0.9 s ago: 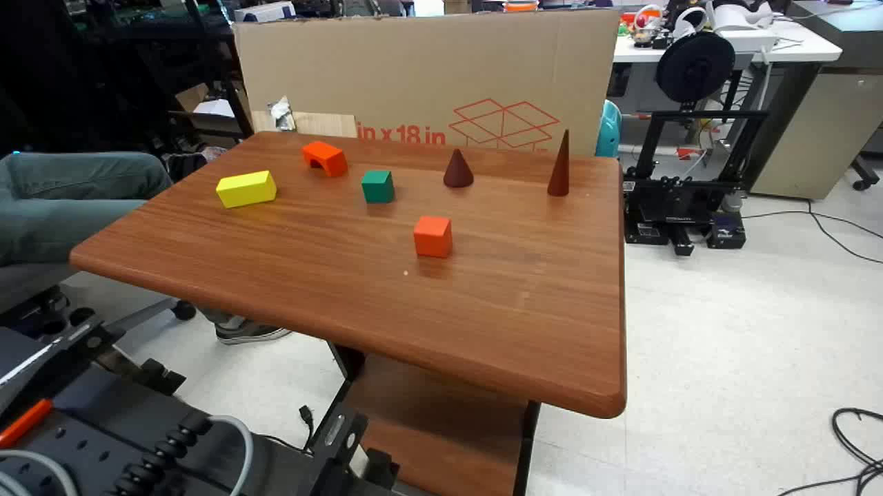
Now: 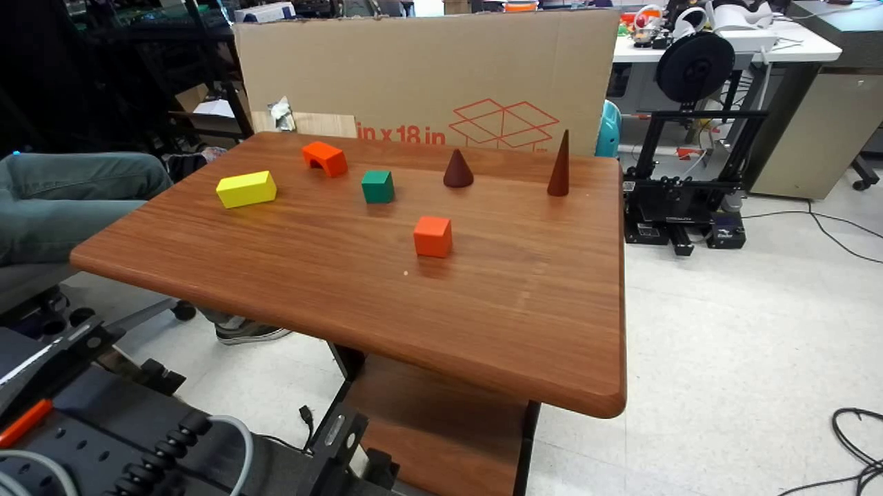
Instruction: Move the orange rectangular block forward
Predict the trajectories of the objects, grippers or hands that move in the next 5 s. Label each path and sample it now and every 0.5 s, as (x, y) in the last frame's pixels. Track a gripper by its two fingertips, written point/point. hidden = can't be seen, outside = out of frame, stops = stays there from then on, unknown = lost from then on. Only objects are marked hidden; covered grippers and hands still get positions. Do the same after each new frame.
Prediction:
gripper: outside outside (199, 59)/(110, 66) (253, 107)/(193, 99) (295, 124)/(248, 113) (328, 137)/(285, 125) (333, 155)/(293, 142) (343, 156)/(304, 144) (342, 167)/(307, 156) (344, 165)/(318, 158) (348, 175)/(314, 167)

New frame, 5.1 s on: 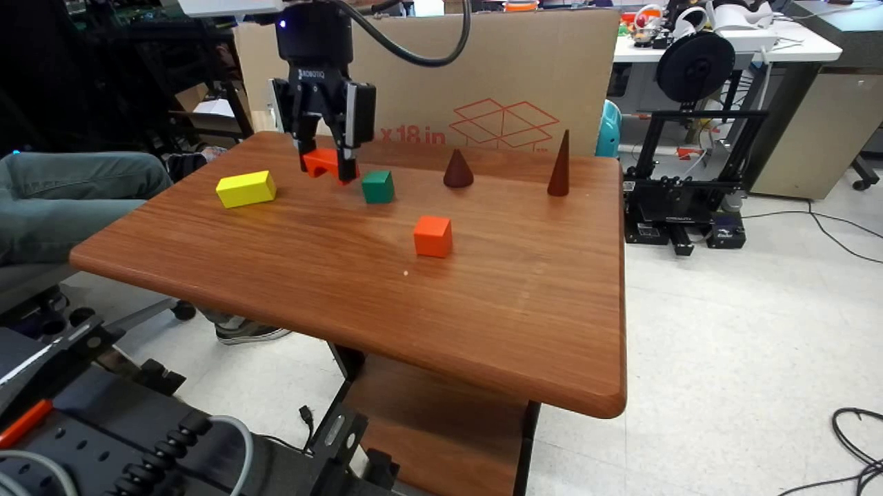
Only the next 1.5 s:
orange arch block: (327, 167) (313, 208) (320, 230) (321, 234)
gripper: (347, 180)/(313, 172) (336, 223)/(296, 215) (344, 242)/(300, 236) (353, 233)/(290, 226)

